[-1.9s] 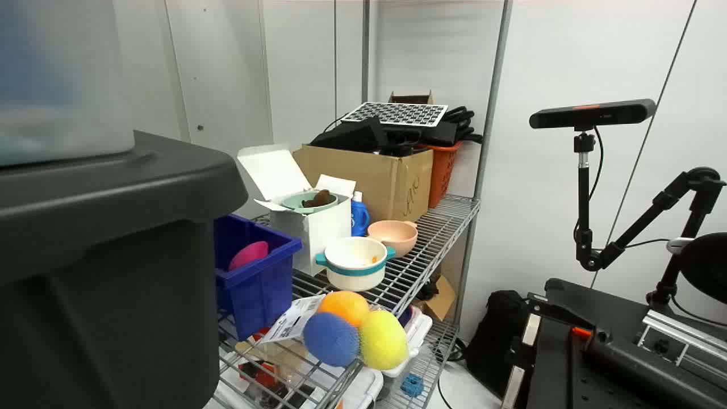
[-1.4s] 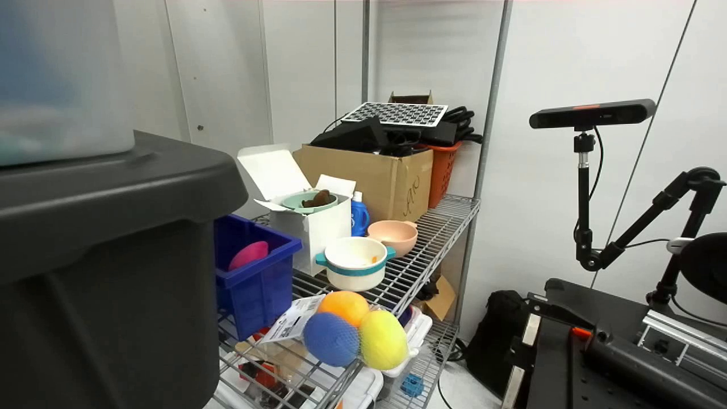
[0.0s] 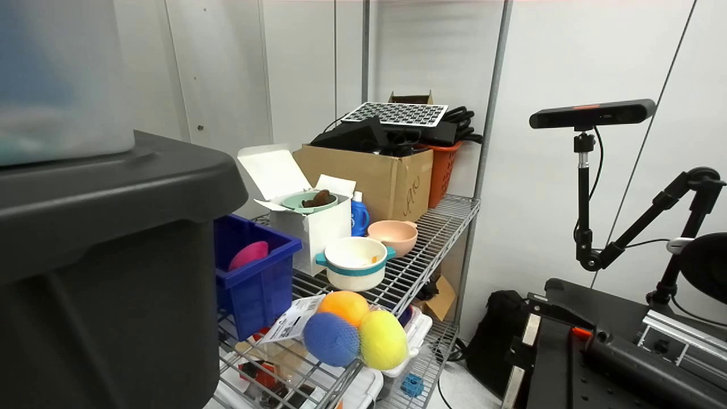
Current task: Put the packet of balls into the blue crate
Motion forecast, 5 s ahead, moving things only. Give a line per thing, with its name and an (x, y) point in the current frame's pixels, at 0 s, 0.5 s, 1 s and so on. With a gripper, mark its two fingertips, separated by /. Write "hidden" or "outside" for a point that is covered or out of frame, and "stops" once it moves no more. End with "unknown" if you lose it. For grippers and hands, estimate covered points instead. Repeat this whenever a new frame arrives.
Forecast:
gripper: outside outside outside outside outside outside (600, 108)/(546, 122) (518, 161)/(464, 183) (460, 212)/(413, 231) (429, 244)/(384, 262) (413, 251)/(371, 272)

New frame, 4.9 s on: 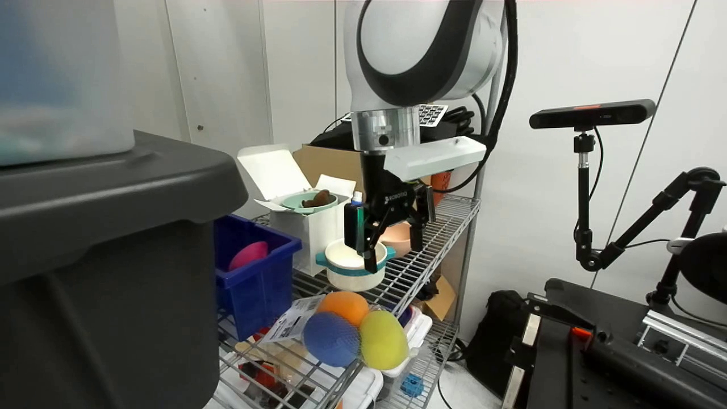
packet of colored balls: (346, 328) (346, 328) (346, 328) (346, 329) (342, 330) (341, 331) (337, 325) (345, 291) (355, 252) (351, 215) (306, 202)
gripper: (416, 249)/(373, 269) (418, 249)/(376, 270) (413, 260)/(372, 283) (397, 283)/(352, 307) (384, 305)/(338, 329) (369, 321)/(340, 336) (354, 317)/(352, 318) (353, 286)/(353, 286) (373, 249)/(373, 249) (370, 206)/(370, 206) (331, 186)/(331, 186)

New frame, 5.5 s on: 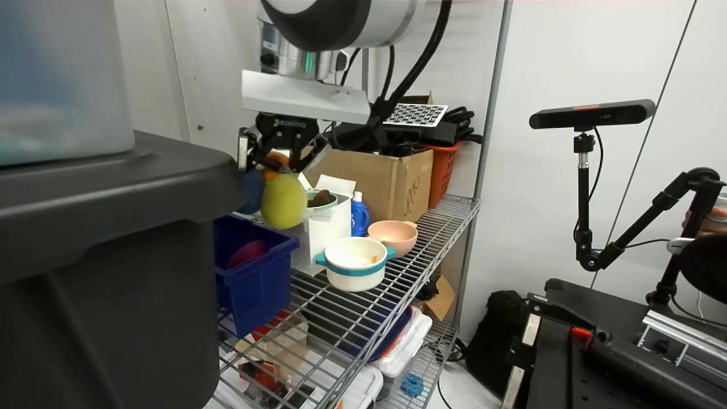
packet of colored balls: (265, 191) (233, 211) (214, 225) stops
gripper: (285, 188)/(285, 188) (269, 201)/(246, 201) (280, 180)/(226, 179) (335, 168)/(278, 169) (430, 182)/(377, 193) (513, 171)/(474, 190) (523, 171)/(486, 192) stops

